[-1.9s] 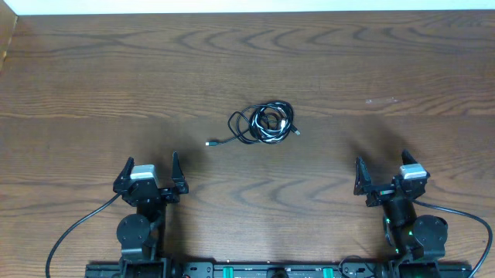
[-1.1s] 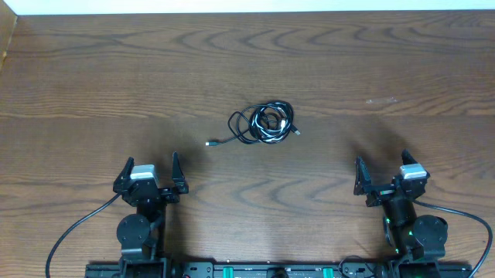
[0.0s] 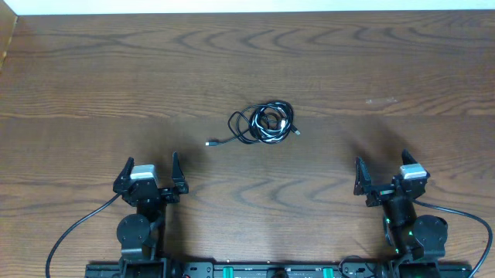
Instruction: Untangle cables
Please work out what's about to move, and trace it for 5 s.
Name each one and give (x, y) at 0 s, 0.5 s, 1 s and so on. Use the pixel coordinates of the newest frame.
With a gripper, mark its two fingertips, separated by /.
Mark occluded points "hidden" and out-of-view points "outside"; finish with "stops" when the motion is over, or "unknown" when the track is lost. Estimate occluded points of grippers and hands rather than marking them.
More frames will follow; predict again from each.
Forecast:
robot's left gripper: (135, 160)/(176, 156) (135, 159)/(176, 156) (138, 159)/(178, 156) (128, 118)/(172, 115) (144, 63)/(187, 63) (197, 61)/(235, 65) (209, 98)/(232, 93) (223, 122)/(245, 111) (239, 116)/(251, 108) (236, 119)/(253, 111) (216, 107)/(236, 102)

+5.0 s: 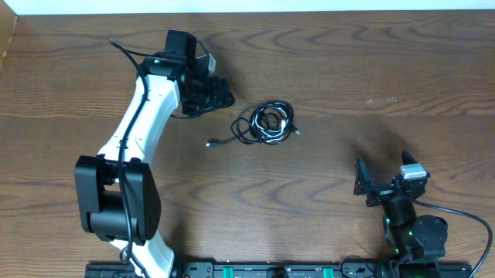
long black cable: (258, 127) (258, 127) (258, 127) (260, 124) (262, 112) (268, 105) (273, 99) (278, 96) (282, 103) (284, 102) (274, 100)
black USB cable: (274, 123) (274, 123) (274, 123) (274, 122) (276, 118) (275, 114) (275, 111) (276, 111) (280, 119) (299, 121) (314, 125)
white cable: (271, 125) (271, 125) (271, 125) (272, 124) (273, 119) (271, 116) (269, 113) (269, 113) (277, 125) (298, 126) (310, 131)
robot's left gripper: (216, 107)/(236, 102) (224, 122)/(242, 108) (227, 127)/(244, 105) (242, 121)/(250, 110) (246, 94)/(247, 94) (258, 77)/(260, 77) (269, 61)/(270, 61) (282, 57)/(284, 57) (292, 63)/(293, 63) (255, 79)/(257, 79) (188, 79)/(189, 78)
robot's right gripper: (358, 158)/(400, 152) (358, 158)/(400, 153) (358, 158)/(399, 153) (357, 158)/(397, 154) (349, 161)/(385, 156) (342, 145)/(376, 140) (334, 111)/(362, 106) (311, 98)/(330, 101) (284, 109)/(296, 113) (299, 114)/(299, 114) (329, 111)/(329, 111)

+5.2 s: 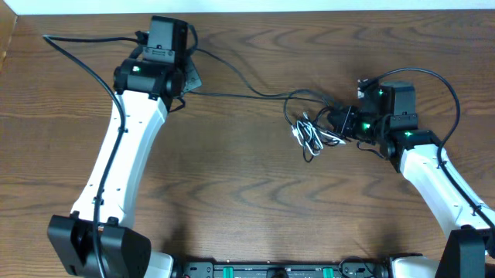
long black cable: (267, 100) (270, 102) (262, 102) (266, 118) (271, 111) (285, 100) (284, 107) (282, 115) (288, 120) stops
black USB cable: (317, 129) (324, 135) (321, 135) (315, 134) (313, 111) (316, 86) (309, 98) (306, 106) (318, 128) (318, 119) (318, 119)
white cable: (312, 135) (321, 144) (316, 145) (307, 148) (310, 128) (319, 106) (315, 118) (311, 124) (313, 135) (320, 138) (320, 138)
robot's left gripper: (175, 78)/(177, 78) (169, 81)/(170, 80) (206, 89)/(208, 88) (218, 94)/(238, 91) (243, 88)/(263, 89) (229, 83)/(250, 82) (210, 79)/(231, 77) (208, 78)/(230, 77) (208, 78)/(229, 77) (208, 79)/(229, 77) (269, 98)/(291, 107)
robot's right gripper: (330, 117)/(330, 117) (339, 125)/(339, 125) (327, 121)/(327, 121) (326, 122)/(326, 122) (324, 92)/(324, 92) (328, 45)/(328, 45) (298, 77)/(298, 77) (301, 59)/(301, 59) (301, 93)/(302, 92) (303, 58)/(340, 55) (361, 60)/(404, 67)

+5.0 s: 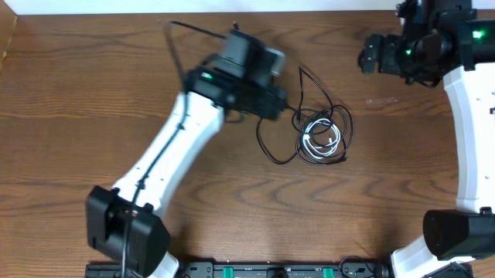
long black cable: (291, 123) (291, 123) (289, 123) (262, 112) (254, 117) (240, 121) (234, 113) (235, 105) (238, 119) (238, 121) (244, 118)
black USB cable: (318, 119) (318, 119) (314, 116) (282, 108) (276, 112) (259, 109) (248, 88) (252, 70) (253, 94) (254, 99) (259, 96)
white cable: (320, 138) (320, 138) (319, 137) (282, 123) (273, 133) (253, 134) (245, 113) (251, 93) (251, 118) (252, 121) (264, 113)
robot's left gripper: (269, 98)/(291, 107) (296, 117)/(316, 127) (295, 114)/(296, 114) (301, 62)/(302, 63) (297, 59)/(299, 59) (266, 41)/(267, 41) outside outside (246, 14)/(247, 13) (254, 18)/(255, 17) (252, 27)/(253, 26)
robot's right gripper: (361, 60)/(404, 67) (356, 82)/(398, 87) (348, 90)/(385, 95) (311, 96)/(330, 95) (277, 106)/(295, 102) (274, 121)/(274, 121) (274, 121)/(274, 121) (287, 108)/(290, 108) (281, 99)/(292, 97) (257, 110)/(269, 105) (272, 105)/(272, 105)

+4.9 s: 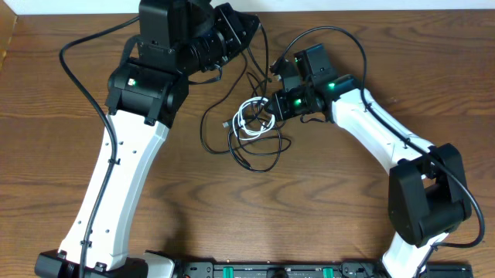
long black cable: (238, 120) (269, 107) (303, 98) (306, 101) (305, 102) (302, 104) (299, 106) stops
black USB cable: (255, 99) (272, 85) (294, 102) (288, 107) (285, 111) (282, 116) (278, 120) stops
white cable: (254, 119) (307, 90) (354, 86) (348, 92) (332, 101) (314, 113) (297, 127) (291, 133) stops
robot's left gripper: (257, 21)/(258, 20) (210, 62)/(212, 61) (176, 75)/(178, 75) (181, 80)/(182, 80) (214, 85)/(230, 85) (238, 88)/(255, 90) (240, 88)/(257, 90) (268, 120)/(280, 120) (255, 134)/(267, 131) (268, 132)/(283, 128) (270, 149)/(285, 146)
robot's right gripper: (267, 107)/(267, 107) (322, 75)/(322, 75) (380, 69)/(380, 69) (367, 75)/(367, 75) (336, 84)/(336, 84) (301, 99)/(315, 98) (299, 102)/(320, 102) (307, 105)/(330, 105) stops

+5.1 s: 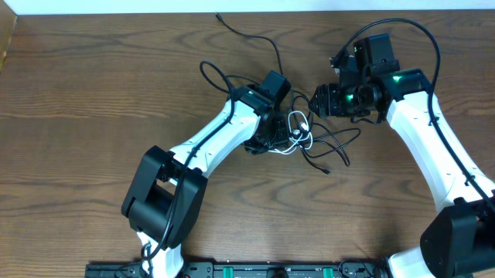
long black cable: (297, 107) (296, 108) (296, 108) (294, 110) (297, 110) (298, 111) (298, 111) (296, 109) (286, 102) (286, 101) (282, 96)
black USB cable: (278, 122) (276, 125) (278, 127) (279, 130) (281, 127) (282, 125) (282, 123) (282, 117) (281, 97) (277, 86) (265, 73)
white cable: (292, 136) (291, 139) (291, 143) (292, 145) (294, 143) (294, 142) (294, 141) (291, 138) (278, 131) (274, 130) (268, 126)
robot's left gripper: (269, 150)/(284, 147) (268, 156)/(279, 153) (274, 159)/(286, 156) (276, 160)/(286, 158) (275, 154)/(290, 152) (265, 145)/(282, 142) (273, 141)/(275, 141) (279, 118)/(280, 118) (284, 72)/(285, 72) (287, 48)/(288, 48) (261, 17)/(263, 17)
robot's right gripper: (310, 105)/(333, 106) (310, 106)/(333, 106) (311, 106)/(333, 106) (310, 106)/(333, 106) (311, 105)/(334, 106) (311, 105)/(334, 106) (311, 105)/(334, 106) (311, 107)/(335, 108) (310, 108)/(334, 108) (300, 109)/(324, 108) (295, 108)/(317, 107)

